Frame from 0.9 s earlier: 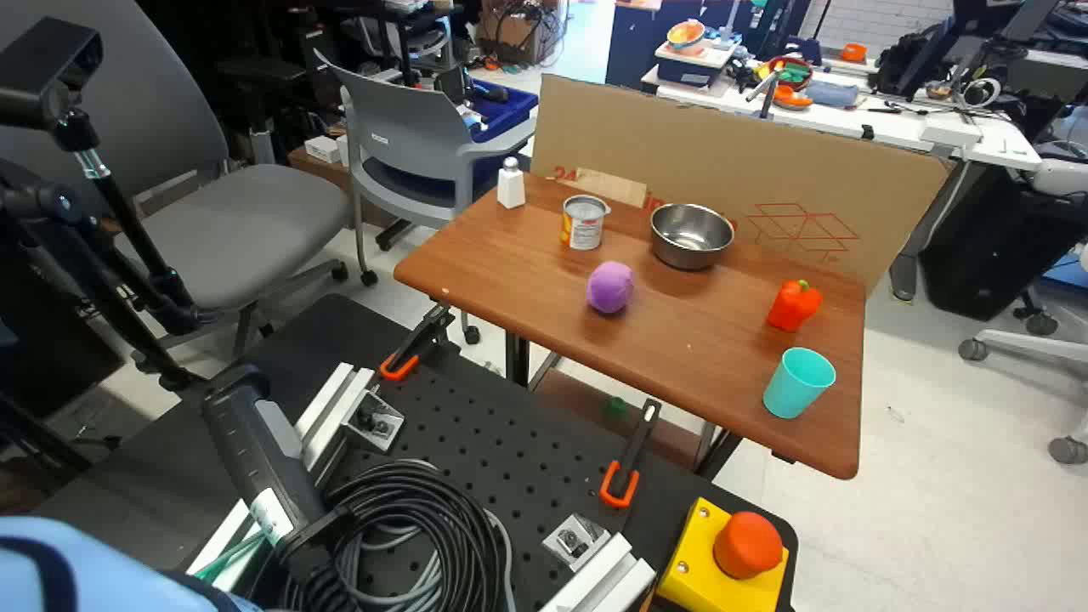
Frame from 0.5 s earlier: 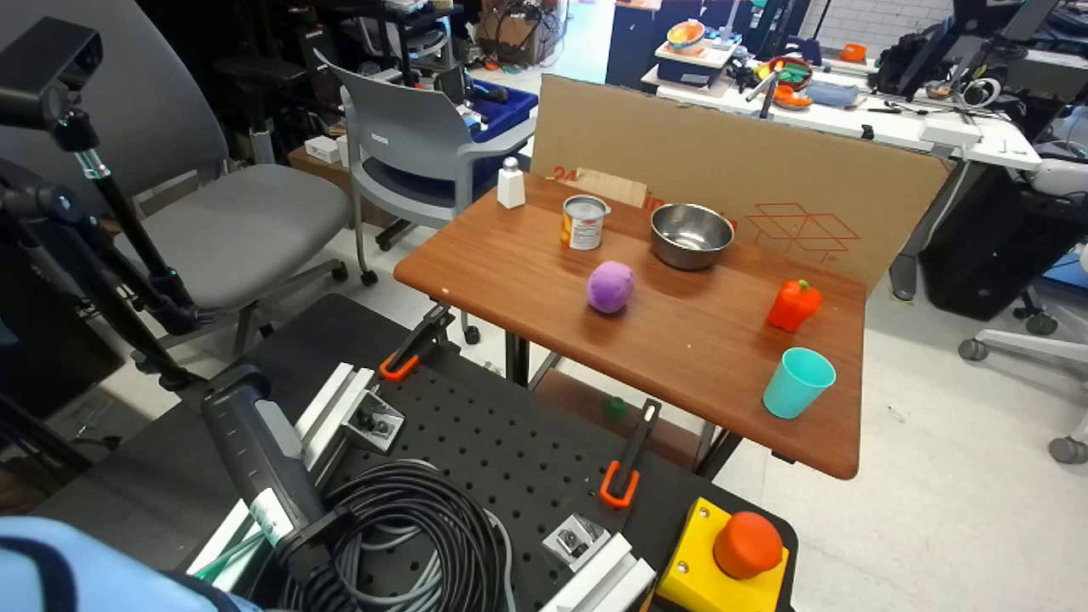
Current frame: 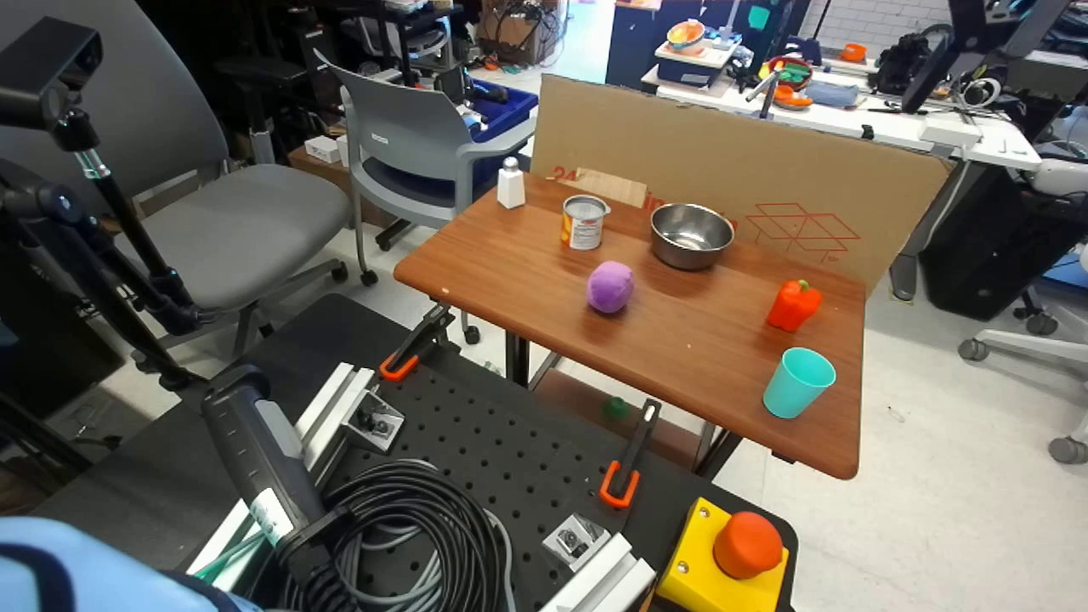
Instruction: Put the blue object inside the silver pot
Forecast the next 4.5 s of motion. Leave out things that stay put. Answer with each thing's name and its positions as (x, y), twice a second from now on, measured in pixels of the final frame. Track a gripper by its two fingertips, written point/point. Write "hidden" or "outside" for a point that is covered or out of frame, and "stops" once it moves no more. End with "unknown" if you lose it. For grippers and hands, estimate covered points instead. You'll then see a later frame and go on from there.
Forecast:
teal plastic cup: (797, 382) (797, 382) (797, 382) (797, 382) (797, 382) (796, 380) (796, 358) (774, 310) (727, 238) (695, 190)
gripper: (906, 110)/(765, 77) (907, 261)/(771, 228) (842, 346)/(731, 314) (813, 362)/(717, 338) (804, 363)/(717, 344) (781, 380)/(726, 367) (772, 356)/(765, 354) (758, 292)/(755, 291) (682, 184)/(680, 184) (685, 202)/(683, 202)

